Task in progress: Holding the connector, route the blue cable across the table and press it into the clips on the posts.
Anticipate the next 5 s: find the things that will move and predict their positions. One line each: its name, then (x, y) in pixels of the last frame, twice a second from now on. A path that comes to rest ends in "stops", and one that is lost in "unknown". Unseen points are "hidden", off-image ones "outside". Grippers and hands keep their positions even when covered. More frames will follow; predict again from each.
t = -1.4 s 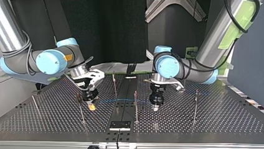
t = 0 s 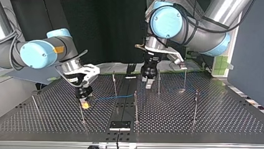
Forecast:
blue cable with connector: (144, 87) (144, 86) (144, 86) (144, 86) (144, 86) (144, 86) (144, 85) (144, 81) (143, 76) (141, 70) (140, 63)
robot's left gripper: (147, 84) (132, 85) (120, 88) (120, 99) (122, 104) (123, 106) (123, 101) (124, 96) (122, 89) (120, 77) (122, 65)
robot's right gripper: (89, 102) (88, 101) (88, 101) (88, 101) (88, 101) (88, 102) (88, 101) (92, 96) (95, 89) (95, 80) (90, 75)

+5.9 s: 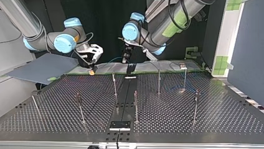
blue cable with connector: (140, 60) (140, 67) (139, 68) (139, 68) (138, 69) (137, 70) (137, 69) (136, 70) (135, 74) stops
robot's left gripper: (124, 62) (126, 72) (123, 81) (124, 74) (122, 74) (124, 76) (122, 73) (123, 77) (124, 84) (124, 84) (126, 83)
robot's right gripper: (94, 70) (90, 72) (86, 73) (86, 73) (84, 73) (81, 74) (81, 74) (80, 75) (77, 79) (73, 79) (71, 79)

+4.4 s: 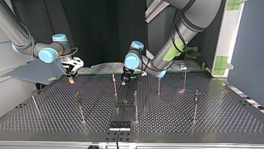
blue cable with connector: (134, 77) (134, 75) (134, 73) (134, 71) (133, 70) (133, 70) (133, 70) (133, 69) (133, 69) (132, 69) (130, 67)
robot's left gripper: (124, 84) (125, 84) (127, 79) (123, 72) (109, 72) (102, 70) (103, 71) (100, 78) (98, 79) (95, 83) (96, 81)
robot's right gripper: (75, 79) (71, 79) (73, 79) (73, 79) (70, 81) (69, 81) (70, 81) (71, 82) (72, 82) (71, 82) (66, 88)

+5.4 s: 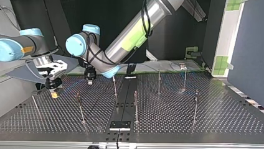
blue cable with connector: (128, 65) (126, 66) (126, 71) stops
robot's left gripper: (90, 84) (90, 89) (92, 95) (92, 102) (93, 103) (100, 109) (99, 106) (96, 99) (95, 91) (96, 93) (99, 94)
robot's right gripper: (59, 92) (54, 95) (55, 96) (51, 100) (51, 99) (49, 104) (48, 105) (49, 104) (50, 104) stops

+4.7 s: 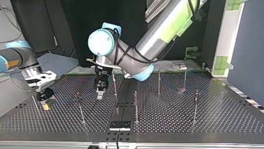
robot's left gripper: (99, 95) (94, 89) (96, 82) (105, 78) (112, 72) (117, 65) (123, 58) (128, 51) (134, 44) (138, 38) (139, 38)

